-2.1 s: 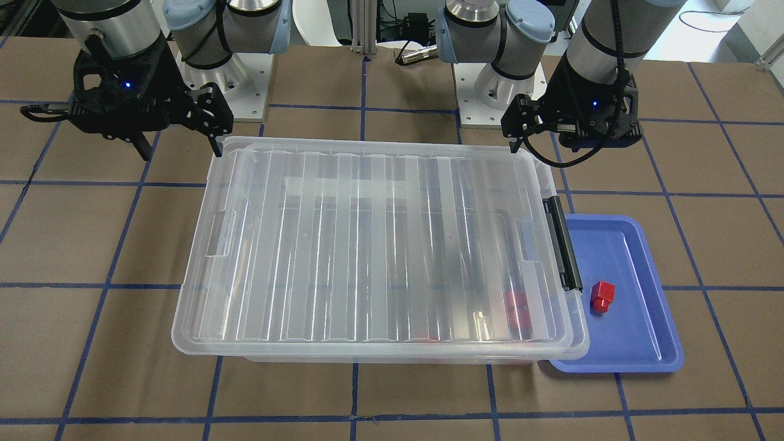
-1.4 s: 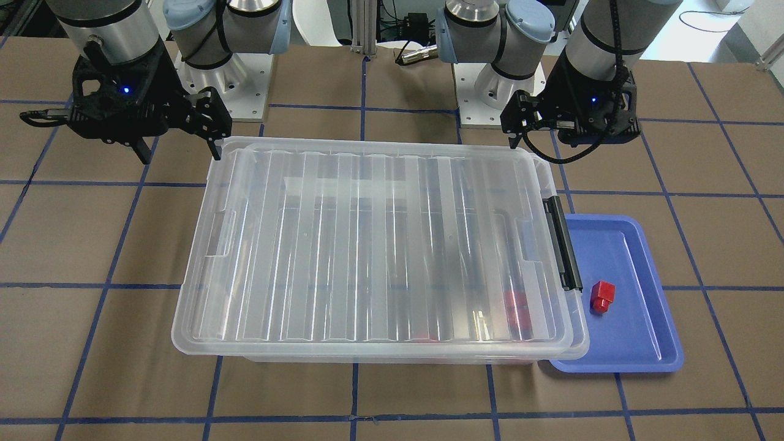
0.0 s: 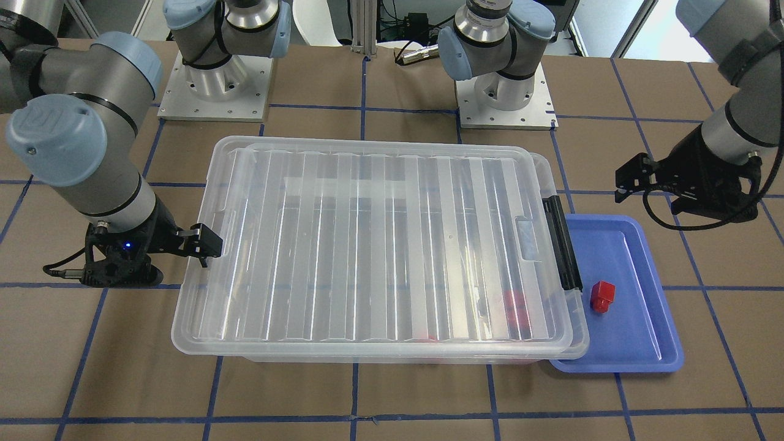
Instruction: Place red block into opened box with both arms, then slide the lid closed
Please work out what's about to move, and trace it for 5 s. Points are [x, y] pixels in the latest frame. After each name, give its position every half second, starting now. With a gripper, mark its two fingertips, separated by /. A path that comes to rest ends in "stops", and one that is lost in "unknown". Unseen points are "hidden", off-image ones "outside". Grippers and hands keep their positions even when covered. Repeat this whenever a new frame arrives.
clear plastic box lid: [374, 247] [351, 247] [329, 247] [307, 246] [282, 245] [258, 244] [251, 243] [244, 242] stops
red block: [603, 295] [603, 295] [603, 295] [603, 295] [603, 295] [603, 295] [607, 286] [611, 276] [604, 267] [547, 263] [503, 262]
robot's left gripper: [668, 209]/[617, 199] [675, 257]/[627, 245] [662, 290]/[617, 276] [641, 298]/[599, 284] [629, 298]/[589, 284] [611, 296]/[587, 287] [622, 301]/[606, 296] [655, 287]/[635, 281] [591, 255]/[571, 252] [529, 250]/[510, 250] [505, 254]/[487, 254]
robot's right gripper: [207, 261]/[151, 263] [190, 263]/[134, 265] [162, 264]/[106, 266] [132, 263]/[75, 264] [105, 261]/[48, 262] [85, 258]/[29, 258] [77, 256]/[20, 255] [66, 253]/[9, 250] [62, 252]/[4, 249] [42, 237]/outside [44, 168]/outside

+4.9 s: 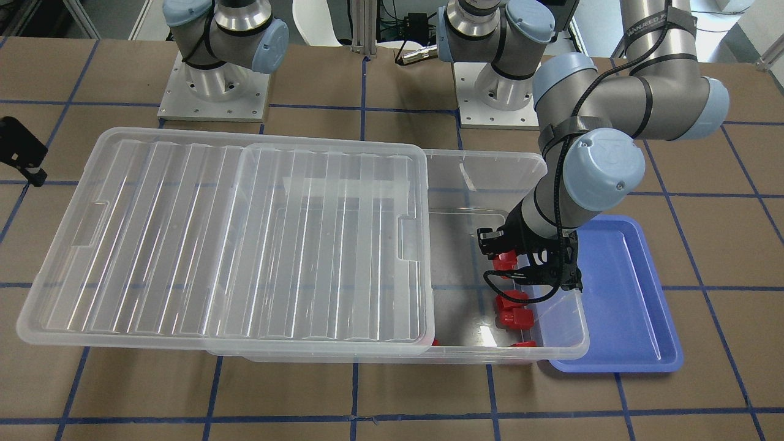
red block: [505, 260] [498, 268] [491, 276] [484, 283] stops
robot's left gripper: [508, 254]/[491, 255] [498, 253]/[482, 253] [490, 266]/[475, 266] [487, 274]/[471, 275] [486, 276]/[469, 276] [504, 277]/[462, 278] [525, 263]/[477, 264] [562, 213]/[505, 212] [567, 171]/[508, 170] [564, 159]/[506, 157] [559, 153]/[503, 151]
robot's right gripper: [40, 184]/outside [74, 156]/[6, 151] [166, 164]/[102, 157] [205, 171]/[142, 163] [206, 173]/[143, 165] [205, 173]/[142, 166] [204, 173]/[140, 166] [198, 173]/[134, 166] [171, 172]/[105, 166] [114, 167]/[41, 169] [17, 151]/outside

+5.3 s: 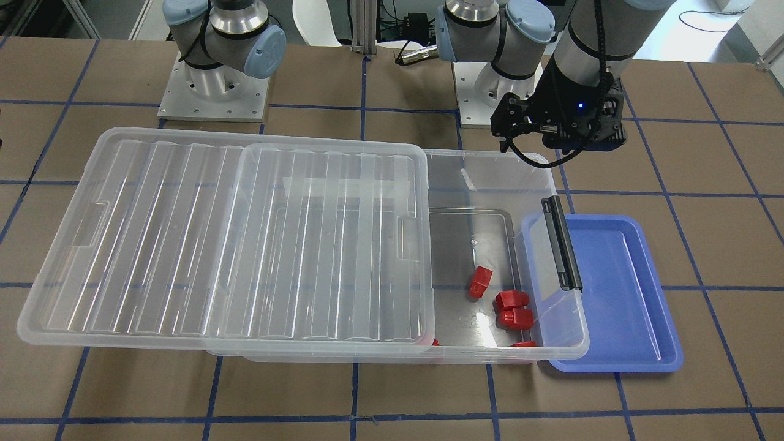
clear plastic box lid: [239, 241] [239, 241] [239, 241] [256, 242] [289, 244] [323, 246] [354, 247] [369, 247] [375, 247] [380, 247] [382, 247]
robot's right gripper: outside [37, 190]/outside [63, 210]/[6, 214] [70, 213]/[15, 213] [89, 218]/[37, 217] [138, 226]/[86, 224] [175, 228]/[123, 228] [199, 229]/[146, 229] [187, 230]/[130, 230] [172, 178]/[109, 176] [194, 150]/[131, 146]

